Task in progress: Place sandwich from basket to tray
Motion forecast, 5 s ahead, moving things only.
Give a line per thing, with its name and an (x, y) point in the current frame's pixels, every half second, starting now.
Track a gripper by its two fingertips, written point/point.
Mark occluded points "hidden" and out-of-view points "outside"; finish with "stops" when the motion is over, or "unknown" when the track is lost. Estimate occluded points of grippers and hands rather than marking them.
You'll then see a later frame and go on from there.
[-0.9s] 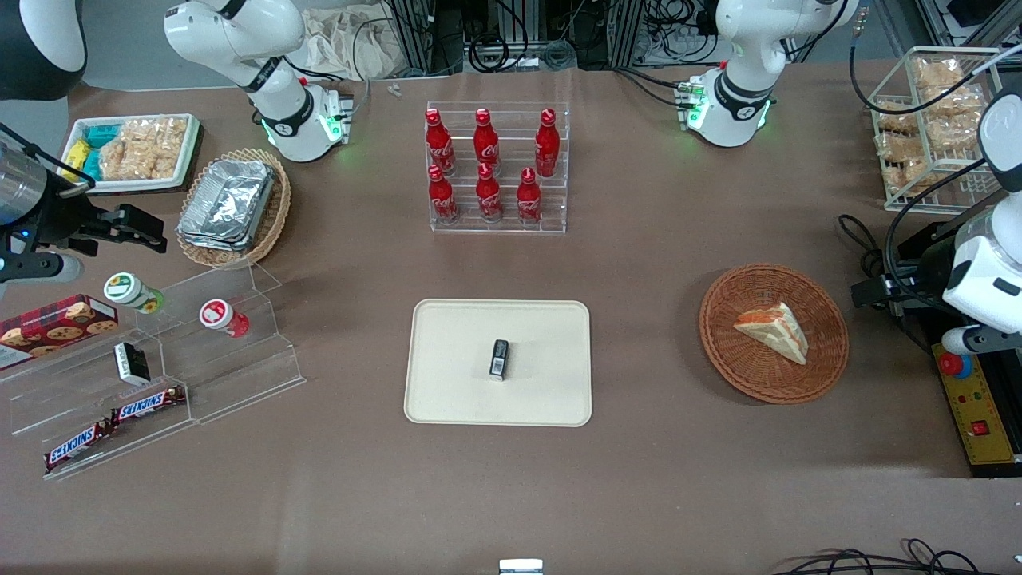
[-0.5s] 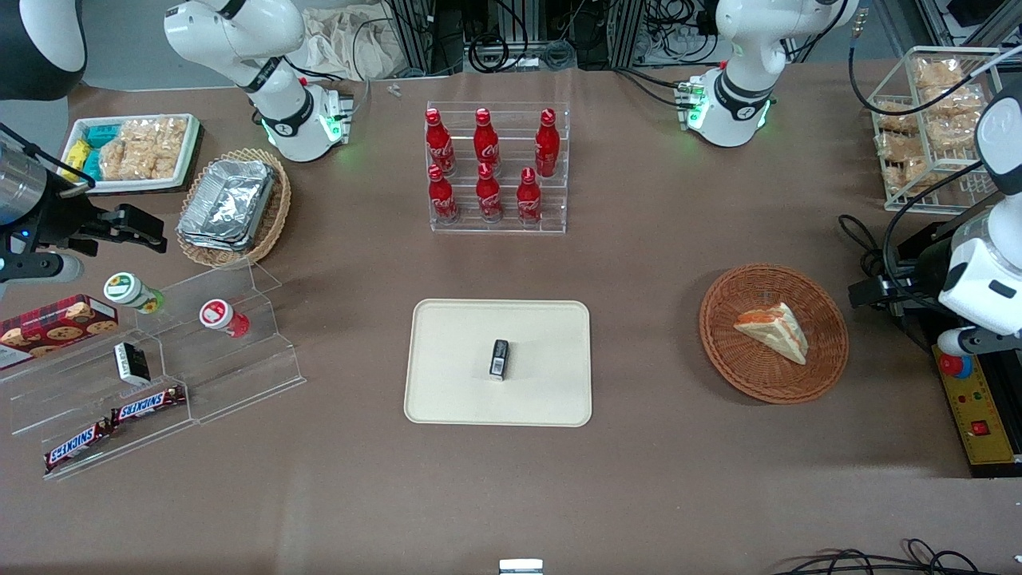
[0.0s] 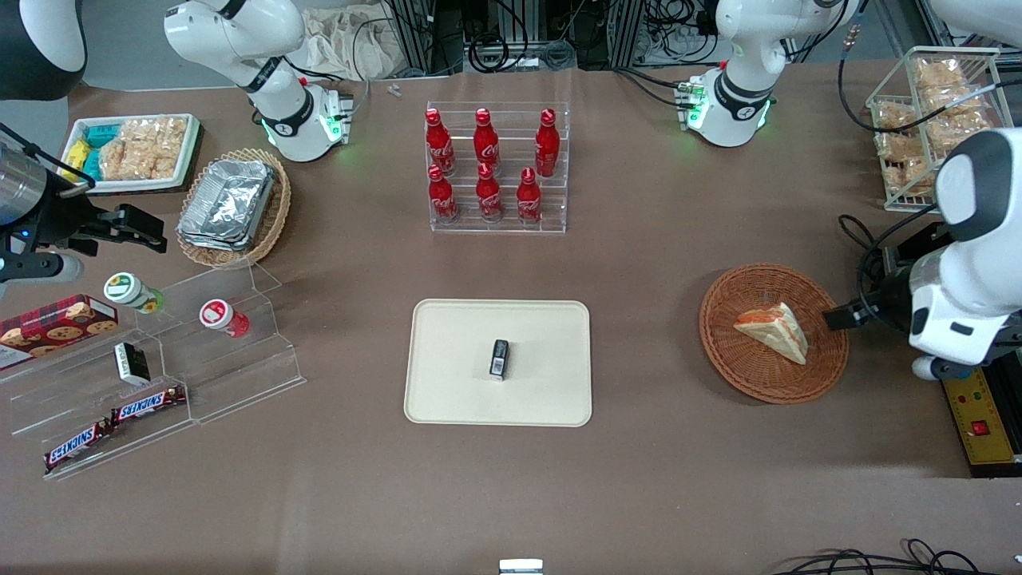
triangular sandwich: (776, 331) (776, 331) (776, 331) (776, 331) (789, 333) (802, 336) (820, 332) (803, 305) (746, 300) hidden hidden
gripper: (831, 330)/(880, 306) (797, 354)/(826, 318) (779, 354)/(802, 315) (777, 345)/(799, 308) (777, 343)/(793, 317) (792, 347)/(801, 335) (828, 342)/(835, 335) (841, 303)/(852, 299) (679, 316)/(688, 316) (579, 350)/(586, 351) (567, 363)/(574, 364)

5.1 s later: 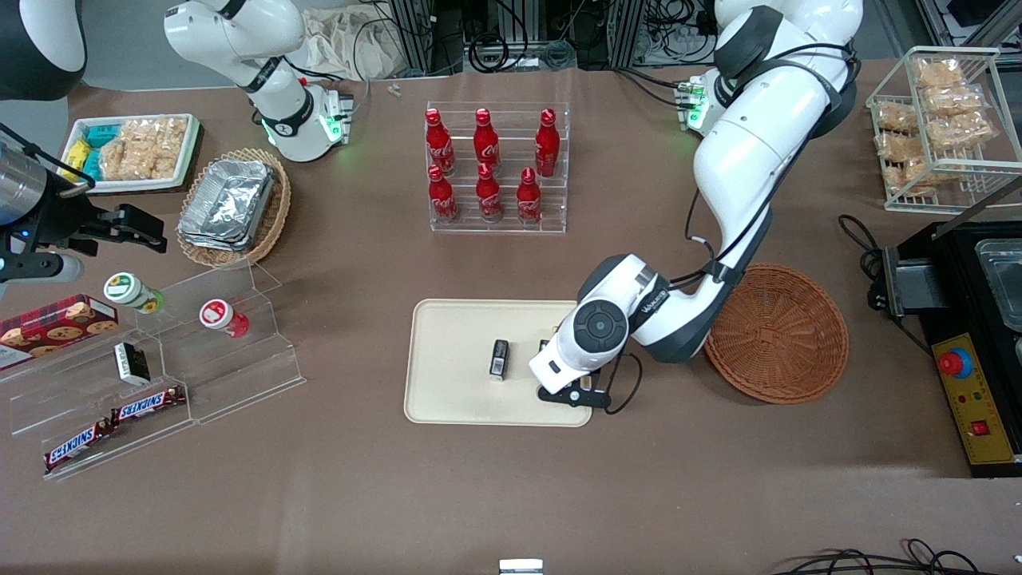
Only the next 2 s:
gripper: (564, 362)/(571, 363) (552, 370)/(582, 374) (605, 384)/(657, 384) (711, 355)/(768, 345) (783, 304)/(840, 293)

